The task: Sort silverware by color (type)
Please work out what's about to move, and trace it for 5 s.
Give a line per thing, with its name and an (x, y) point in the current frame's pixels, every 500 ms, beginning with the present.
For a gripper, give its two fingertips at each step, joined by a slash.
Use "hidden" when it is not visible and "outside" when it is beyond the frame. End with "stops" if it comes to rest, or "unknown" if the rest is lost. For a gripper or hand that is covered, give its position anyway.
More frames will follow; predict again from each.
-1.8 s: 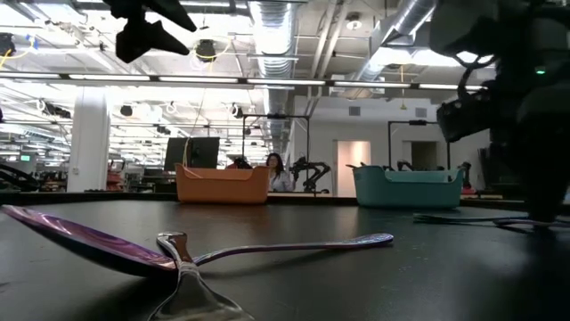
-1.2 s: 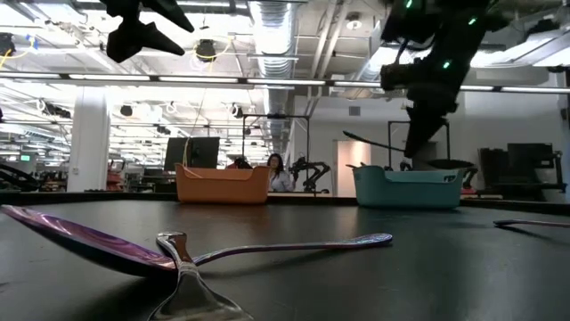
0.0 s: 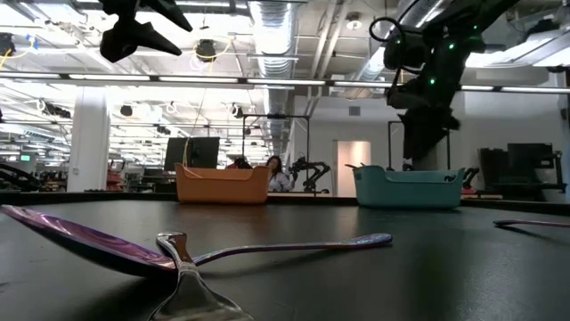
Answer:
iridescent purple spoon: (543, 224) (543, 224) (543, 224) (527, 211) (433, 146) (384, 117) (407, 136) hidden hidden hidden hidden
robot's left gripper: (182, 53)/(191, 33) (182, 66)/(190, 46) (182, 59)/(183, 34) (178, 56)/(177, 31) (194, 55)/(196, 31) (224, 44)/(230, 19) (226, 53)/(235, 32) (225, 55)/(235, 33) (212, 63)/(217, 40) outside outside
robot's right gripper: (404, 159)/(413, 160) (463, 149)/(486, 157) (561, 169)/outside (568, 246)/outside (404, 137)/(404, 137) (378, 121)/(378, 122) (405, 141)/(405, 141) (406, 145)/(406, 141) (377, 119)/(381, 128) (370, 65)/(379, 81) (385, 27)/(395, 48)

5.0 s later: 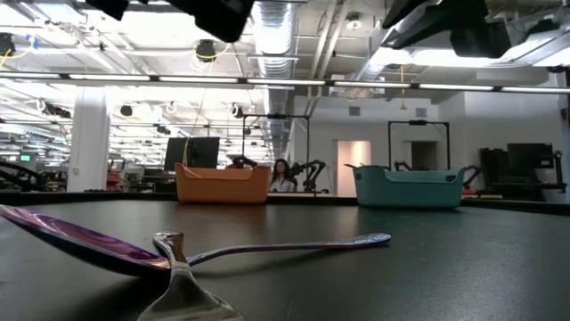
iridescent purple spoon: (170, 250) (170, 250) (162, 260) (198, 250) (244, 234) (254, 231) stops
silver fork: (183, 282) (183, 282) (217, 280) hidden hidden (49, 89) hidden hidden hidden hidden hidden
robot's left gripper: outside (184, 132)/(122, 121) (195, 263)/(123, 276) (204, 291)/(187, 295) (207, 177)/(206, 177) (91, 68)/(91, 68) outside outside outside (1, 57)/(1, 30) (92, 84)/(94, 66)
robot's right gripper: (385, 27)/(395, 48) (382, 28)/(393, 48) (386, 27)/(396, 47) (386, 27)/(397, 48) (372, 43)/(382, 60) (335, 81)/(344, 90) (328, 91)/(336, 98) (330, 95)/(337, 102) (330, 95)/(337, 101) (313, 73)/(314, 85) (321, 119)/(313, 136)

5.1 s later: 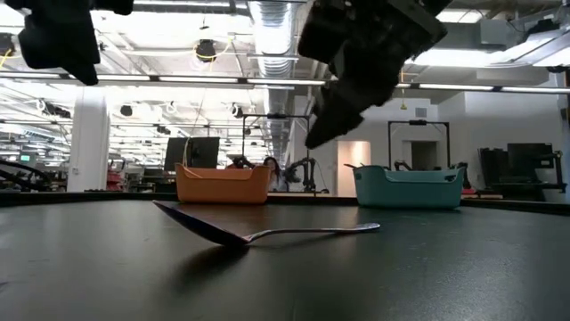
iridescent purple spoon: (254, 231) (254, 231) (251, 228) (256, 228) (259, 227) (259, 227) (255, 226) (225, 162) (243, 130) (311, 123) (379, 143)
robot's left gripper: (96, 85)/(97, 68) (107, 91)/(108, 75) (119, 88)/(120, 73) (104, 82)/(101, 66) (125, 84)/(125, 70) (129, 84)/(129, 70) (129, 84)/(129, 70) (133, 79)/(134, 65) (189, 5)/outside (173, 28)/(181, 23) (176, 35)/(185, 32)
robot's right gripper: (319, 128)/(309, 144) (311, 181)/(291, 194) (294, 215)/(284, 221) (285, 202)/(277, 206) (289, 207)/(279, 207) (289, 207)/(279, 206) (293, 246)/(282, 241) (249, 204)/(249, 205) (230, 130)/(230, 130) (306, 119)/(306, 119) (373, 142)/(373, 142)

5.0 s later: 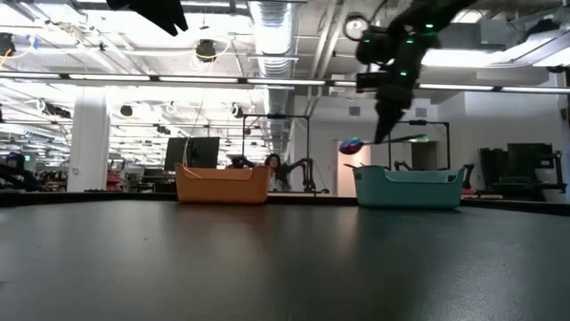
robot's left gripper: (176, 35)/(185, 32) (204, 33)/(212, 27) (202, 35)/(211, 30) (215, 30)/(220, 24) outside (172, 21)/(172, 21) (140, 20)/(140, 20) (137, 25)/(137, 25) (139, 35)/(139, 35) (142, 54)/(142, 54) (138, 56)/(138, 56)
robot's right gripper: (373, 142)/(373, 142) (400, 151)/(400, 150) (377, 110)/(380, 113) outside outside outside (466, 14)/(466, 15) (462, 18)/(462, 19) (453, 49)/(453, 50) (454, 51)/(453, 51) (454, 52)/(452, 55)

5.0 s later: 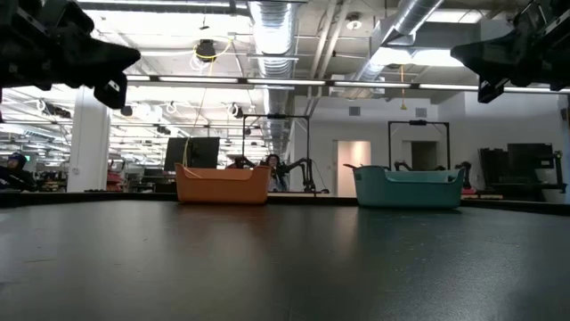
robot's left gripper: (138, 56)/(138, 56) (124, 53)/(124, 53) stops

